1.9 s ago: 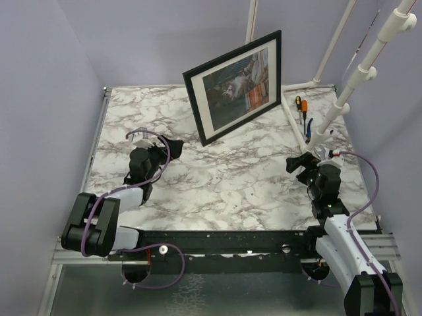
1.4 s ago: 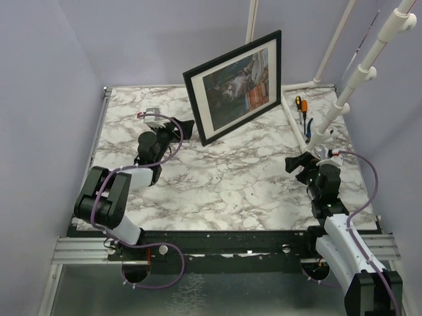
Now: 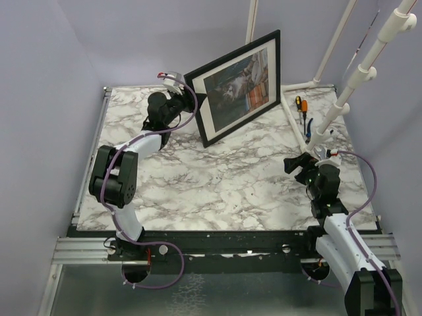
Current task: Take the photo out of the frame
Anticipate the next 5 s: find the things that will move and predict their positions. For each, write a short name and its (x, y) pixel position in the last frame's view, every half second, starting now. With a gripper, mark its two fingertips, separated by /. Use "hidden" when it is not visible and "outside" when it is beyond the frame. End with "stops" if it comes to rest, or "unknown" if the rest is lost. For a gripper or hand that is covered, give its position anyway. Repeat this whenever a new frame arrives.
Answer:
black picture frame: (237, 91) (243, 95) (248, 98) (254, 104) (261, 112) (267, 121) (269, 131) (269, 139) (268, 148) (244, 154) (226, 159)
robot's left gripper: (198, 92)/(205, 94) (206, 90)/(208, 91) (218, 97)/(220, 98) (229, 109)/(231, 110) (242, 123)/(245, 125) (249, 135)/(251, 138) (252, 148)/(254, 151) (251, 152)/(260, 166) (249, 153)/(263, 175) (207, 125)/(226, 131) (180, 138)/(198, 134)
robot's right gripper: (286, 159)/(302, 168) (286, 160)/(302, 169) (286, 159)/(302, 168) (295, 132)/(308, 146) (298, 92)/(308, 112) (268, 97)/(279, 115) (277, 104)/(287, 117) (285, 124)/(291, 130) (289, 145)/(292, 149) (271, 157)/(274, 159) (257, 165)/(259, 166)

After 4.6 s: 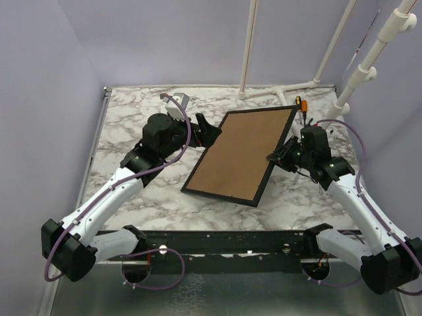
black picture frame: (240, 155) (224, 160) (216, 161) (212, 163) (210, 165) (210, 165) (210, 165) (212, 164) (215, 162) (218, 160) (220, 159)
robot's left gripper: (203, 127)/(222, 130) (179, 142)/(196, 136) (168, 157)/(186, 150) (162, 162)/(180, 154) (156, 164)/(174, 155) (157, 165)/(169, 160) (156, 170)/(168, 165) (165, 169)/(176, 164) (173, 166)/(182, 162) (178, 167)/(186, 164) (178, 165)/(187, 161)
robot's right gripper: (268, 158)/(271, 160) (256, 165)/(258, 167) (250, 167)/(253, 169) (247, 173)/(253, 175) (250, 172)/(258, 174) (249, 176)/(257, 178) (248, 176)/(255, 177) (249, 171)/(255, 172) (247, 166)/(261, 168) (245, 155)/(262, 160) (247, 141)/(264, 147)

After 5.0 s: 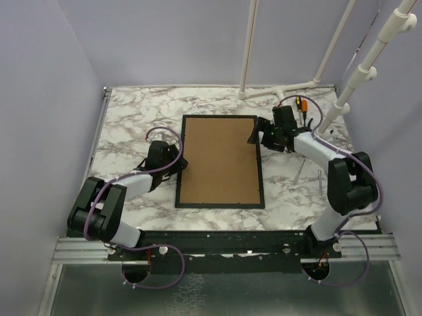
thin clear-handled screwdriver: (299, 172) (299, 172) hidden hidden hidden (270, 149) (250, 154) (236, 156) (228, 154) (225, 142) (220, 127)
robot's left gripper: (177, 166)/(186, 161) (161, 164)/(178, 154) (153, 170)/(171, 158) (152, 168)/(170, 156) (153, 168)/(170, 156) (179, 156)/(194, 148) (218, 148)/(227, 147) (227, 153)/(232, 153) (233, 152)/(233, 152) (225, 132)/(225, 132) (221, 117)/(221, 117)
robot's right gripper: (249, 141)/(268, 147) (280, 158)/(295, 167) (286, 172)/(299, 182) (294, 176)/(305, 184) (295, 181)/(296, 181) (280, 173)/(280, 173) (248, 170)/(248, 170) (238, 169)/(238, 169) (234, 171)/(238, 169) (227, 162)/(232, 160) (229, 130)/(229, 131)

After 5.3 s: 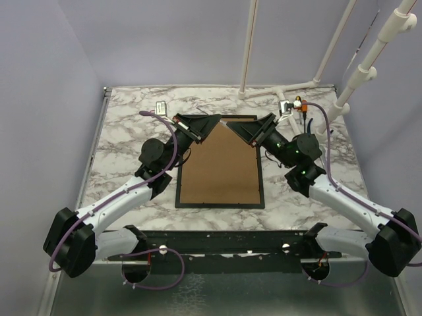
thin clear-handled screwdriver: (216, 118) (216, 118) (219, 119) (227, 124) (228, 137) (224, 156) (220, 175) (219, 182) (218, 183) (220, 189) (220, 185)
robot's left gripper: (220, 115)/(220, 115) (220, 115)/(220, 115) (221, 115)/(221, 115) (221, 118)/(222, 115) (197, 130)/(212, 124) (178, 156)/(193, 150) (174, 170)/(187, 165) (173, 176)/(184, 173) (179, 178)/(182, 177) (187, 179)/(189, 178) (185, 171)/(196, 167)
robot's right gripper: (228, 122)/(228, 123) (225, 122)/(225, 123) (223, 123)/(224, 124) (227, 125)/(227, 125) (241, 136)/(242, 136) (231, 166)/(232, 166) (224, 179)/(225, 179) (224, 182)/(224, 182) (223, 183)/(223, 182) (224, 190)/(225, 188) (224, 185)/(225, 184)

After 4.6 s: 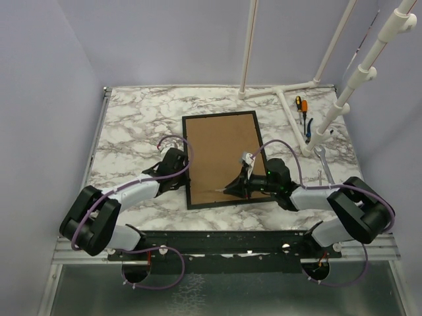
thin clear-handled screwdriver: (220, 190) (220, 183) (220, 167) (226, 167) (225, 182) (223, 180) (226, 177) (227, 179) (228, 182) stops
robot's left gripper: (187, 180)/(190, 179) (190, 168)/(201, 165) (196, 161)/(207, 159) (197, 160)/(208, 159) (202, 161)/(210, 162) (218, 171)/(224, 176) (221, 174)/(226, 178) (225, 178)/(226, 180) (227, 181)/(230, 185) stops
robot's right gripper: (224, 190)/(224, 189) (225, 184)/(226, 182) (224, 167)/(224, 165) (228, 165)/(229, 164) (228, 183)/(229, 181) (226, 180)/(226, 178) (230, 178)/(231, 176) (231, 181)/(231, 179) (231, 180)/(231, 179) (233, 183)/(233, 181) (233, 181)/(233, 174)

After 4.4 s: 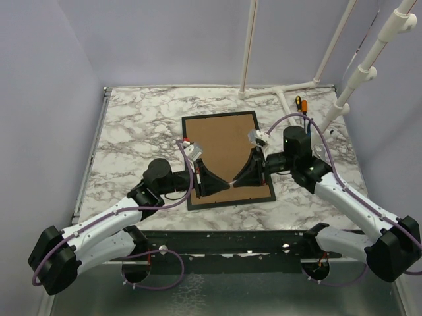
thin clear-handled screwdriver: (229, 184) (230, 182) (230, 181) (230, 179) (231, 179) (231, 179) (231, 178) (227, 180) (224, 177) (220, 184) (214, 186)
robot's left gripper: (229, 184)/(229, 184) (229, 182)/(229, 182) (229, 180)/(229, 180) (229, 180)/(229, 180) (230, 180)/(230, 180) (231, 181)/(231, 181) (230, 178)/(231, 180) (202, 160)/(216, 165) (170, 162)/(184, 158) (169, 173)/(183, 169) (176, 174)/(188, 171)
robot's right gripper: (233, 183)/(233, 181) (233, 182)/(232, 176) (232, 170)/(233, 170) (233, 173)/(234, 176) (234, 177)/(234, 180) (234, 176)/(234, 179) (233, 177)/(233, 178) (230, 178)/(230, 178) (228, 176)/(228, 176) (224, 181)/(225, 182) (217, 183)/(218, 183)

